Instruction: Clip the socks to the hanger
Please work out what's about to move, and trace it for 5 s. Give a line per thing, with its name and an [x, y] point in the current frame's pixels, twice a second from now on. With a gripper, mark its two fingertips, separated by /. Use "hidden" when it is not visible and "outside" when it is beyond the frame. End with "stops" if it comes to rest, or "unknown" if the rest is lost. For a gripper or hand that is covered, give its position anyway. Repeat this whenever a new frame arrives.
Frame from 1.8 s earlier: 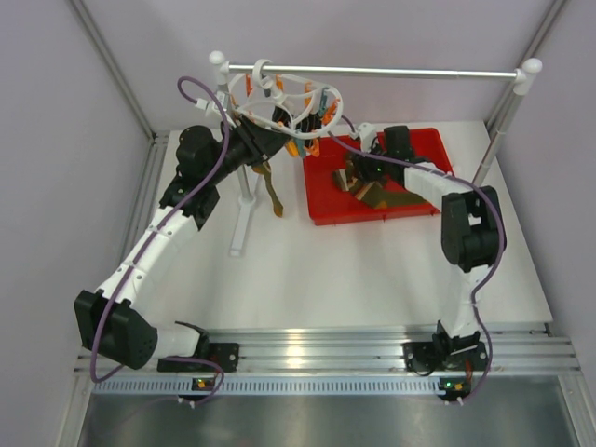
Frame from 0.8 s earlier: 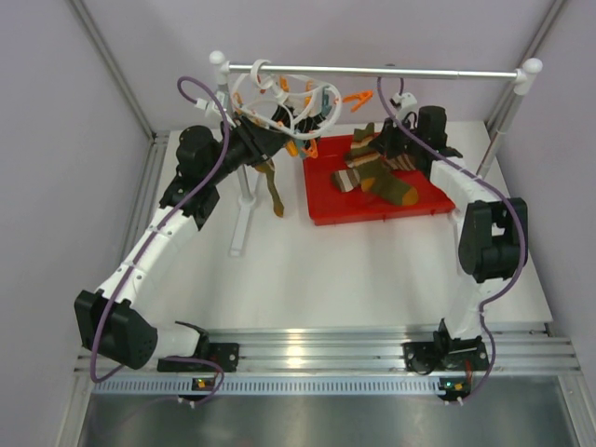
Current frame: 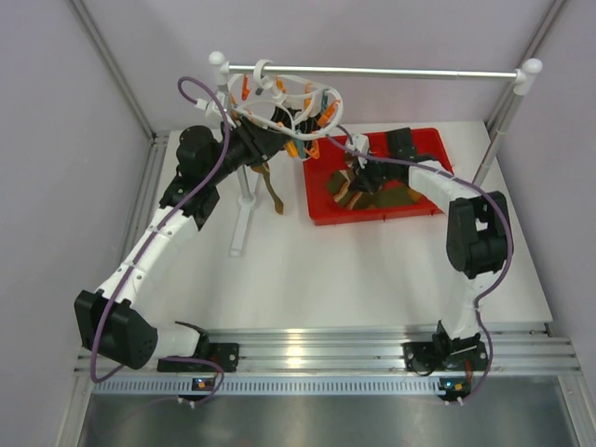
olive sock with orange stripes: [371, 194] [367, 197] [364, 200] [362, 199] [361, 198] [362, 195] [353, 194] [328, 195] [306, 196] [306, 191] [308, 190]
robot's right gripper: [348, 188]/[349, 187] [335, 207]/[338, 192] [331, 212]/[333, 194] [328, 206]/[328, 201] [331, 202]/[331, 201] [345, 193]/[345, 192] [347, 186]/[347, 185] [311, 201]/[311, 200] [295, 182]/[296, 181] [299, 173]/[299, 172] [299, 173]/[300, 172]

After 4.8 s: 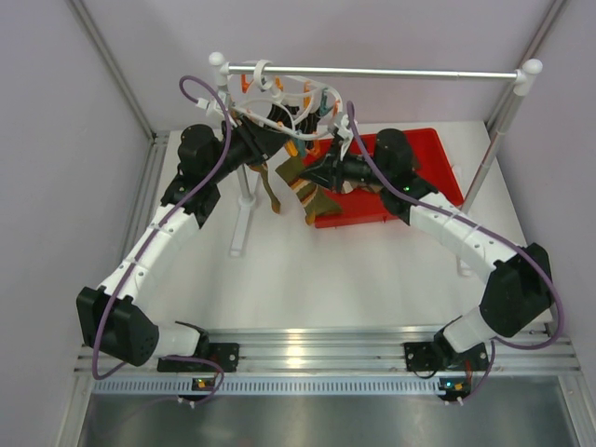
olive sock with orange stripes: [307, 190] [308, 190] [308, 187] [308, 185] [308, 184] [307, 183] [303, 184] [297, 183] stops
robot's left gripper: [284, 138]/[288, 136] [284, 138]/[288, 136] [284, 138]/[288, 136] [284, 138]/[289, 136] [283, 139]/[290, 136] [277, 143]/[289, 137] [259, 147]/[275, 143] [259, 153]/[270, 156] [256, 152]/[265, 154] [262, 155]/[272, 156] [266, 157]/[277, 157]
robot's right gripper: [300, 172]/[300, 171] [301, 170]/[302, 169] [302, 165]/[302, 164] [300, 159]/[300, 158] [298, 158]/[299, 158] [298, 159]/[299, 157] [306, 166]/[313, 154] [328, 195]/[336, 178] [305, 214]/[319, 179] [292, 217]/[309, 183] [282, 203]/[299, 173]

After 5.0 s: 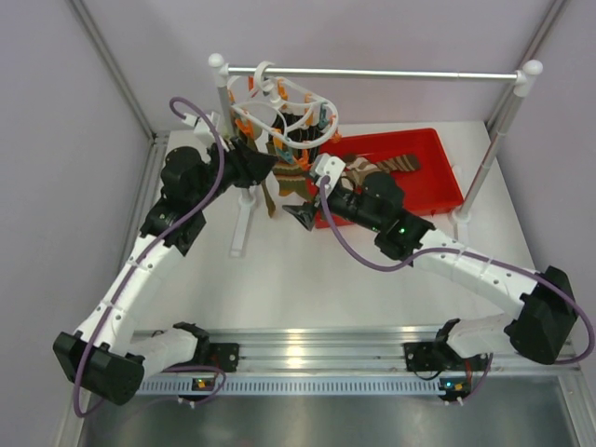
robot's left gripper: [266, 157]/[277, 157] [268, 155]/[278, 154] [276, 147]/[280, 147] [279, 145]/[279, 145] [279, 147]/[279, 147] [278, 147]/[279, 147] [280, 150]/[280, 150] [280, 150]/[282, 150] [279, 158]/[287, 158] [276, 154]/[284, 153] [280, 151]/[288, 150]
robot's right gripper: [283, 205]/[300, 174] [283, 178]/[302, 152] [285, 166]/[304, 142] [285, 163]/[298, 141] [293, 198]/[300, 174] [281, 185]/[291, 161] [280, 174]/[291, 154] [286, 157]/[288, 155] stops

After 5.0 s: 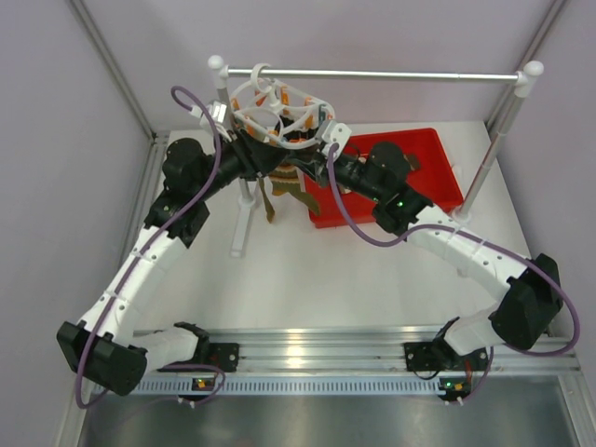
robot's right gripper: [288, 155]/[290, 152] [288, 155]/[290, 153] [288, 156]/[289, 153] [287, 174]/[297, 156] [294, 166]/[300, 156] [289, 171]/[299, 152] [291, 209]/[298, 190] [286, 184]/[296, 162] [284, 164]/[295, 146] [284, 162]/[290, 151] [287, 154]/[289, 151]

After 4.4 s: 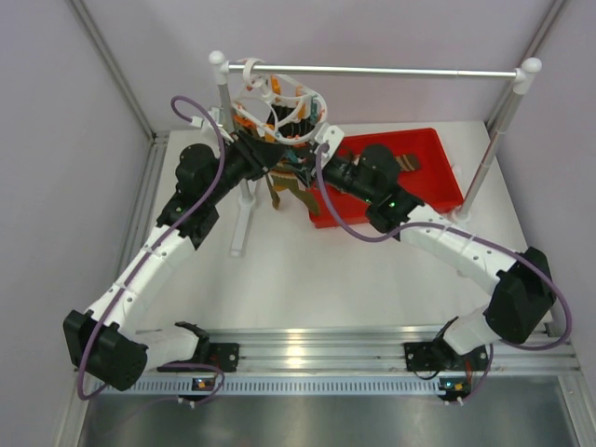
brown striped sock: [388, 166] [388, 166] [388, 166] [388, 166] [388, 166] [388, 166] [388, 166] [388, 166] [388, 166] [388, 166] [374, 173]
white round clip hanger: [277, 105] [276, 104] [276, 103] [275, 102] [272, 99] [266, 95] [264, 93] [264, 92] stops
robot's right gripper: [283, 162]/[291, 150] [287, 154]/[289, 151] [287, 153]/[289, 150] [287, 151]/[289, 148] [282, 160]/[291, 146] [313, 182]/[335, 154] [346, 185]/[363, 168] [374, 166]/[393, 162] [397, 155]/[418, 162] [397, 168]/[417, 178] [399, 171]/[399, 172]

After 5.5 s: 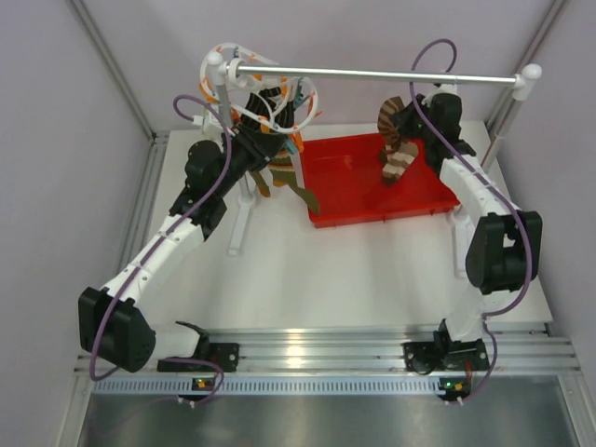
brown striped sock: [391, 131] [369, 145] [337, 179] [332, 191] [338, 196] [339, 198] [339, 199] [341, 196] [345, 188] [334, 195] [332, 197]
brown and cream striped sock: [398, 162] [412, 174] [376, 180] [372, 182] [379, 183] [383, 181] [386, 179] [387, 176] [384, 173] [386, 157] hidden
white round clip hanger: [260, 89] [260, 89] [261, 89] [261, 89] [261, 89] [261, 89] [262, 89] [265, 89] [271, 88] [280, 88] [267, 91]
robot's right gripper: [392, 117]/[392, 117] [371, 132]/[371, 132] [332, 174]/[333, 174] [325, 177]/[332, 172] [345, 193]/[353, 186] [330, 180]/[341, 172] [324, 199]/[336, 190] [334, 194]/[335, 193] [343, 181]/[344, 181] [337, 183]/[338, 182] [332, 188]/[332, 187]

